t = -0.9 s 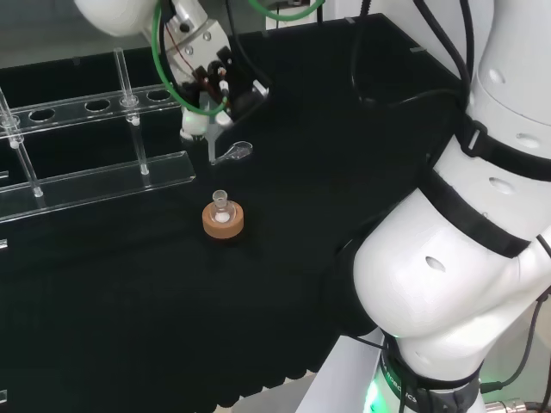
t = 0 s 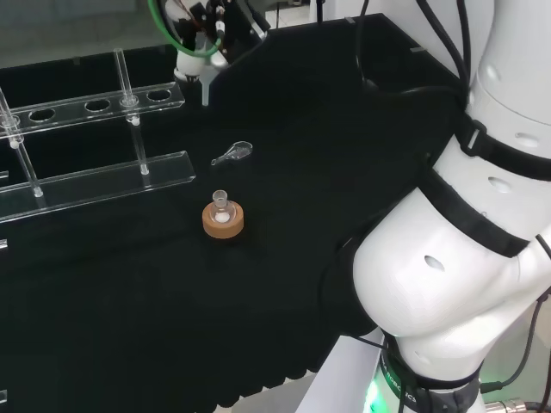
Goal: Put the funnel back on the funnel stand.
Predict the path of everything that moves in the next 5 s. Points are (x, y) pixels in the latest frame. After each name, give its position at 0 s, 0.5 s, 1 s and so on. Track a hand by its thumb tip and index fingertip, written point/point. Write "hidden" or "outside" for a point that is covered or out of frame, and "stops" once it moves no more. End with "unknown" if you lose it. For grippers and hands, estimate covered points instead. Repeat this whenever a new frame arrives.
translucent plastic funnel: (206, 66) (192, 51) (176, 42) (168, 45) (166, 50) (164, 59) (164, 69) (164, 82) (159, 89) stops
robot hand: (183, 83)/(220, 61) (170, 65)/(206, 42) (154, 54)/(189, 30) (146, 57)/(180, 31) (144, 62)/(179, 35) (142, 70)/(177, 43) (142, 79)/(176, 52) (140, 87)/(177, 59) (133, 89)/(179, 57) (136, 82)/(187, 48) (151, 66)/(211, 35)

